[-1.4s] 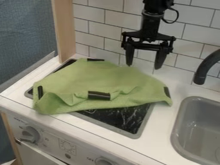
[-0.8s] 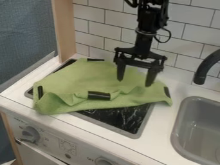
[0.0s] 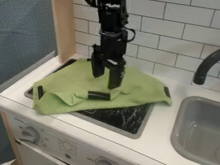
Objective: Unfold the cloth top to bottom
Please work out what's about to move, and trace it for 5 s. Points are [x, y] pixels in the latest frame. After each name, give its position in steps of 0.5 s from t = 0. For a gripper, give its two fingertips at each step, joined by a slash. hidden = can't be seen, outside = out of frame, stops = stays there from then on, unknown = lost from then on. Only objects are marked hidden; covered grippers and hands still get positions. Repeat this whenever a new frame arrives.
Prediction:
green cloth: [98, 86] [98, 86] [98, 86] [98, 86] [98, 86] [98, 86] [100, 85] [103, 85] [106, 93] [108, 98] [108, 99]
black robot gripper: [98, 77]/[113, 88] [92, 75]/[102, 89] [88, 79]/[95, 95] [89, 86]/[95, 99] [91, 91]/[94, 99] [95, 94]/[96, 98] [104, 86]/[105, 90] [112, 83]/[113, 86] [112, 112]/[113, 116] [111, 132]/[112, 136] [111, 130]/[114, 146]

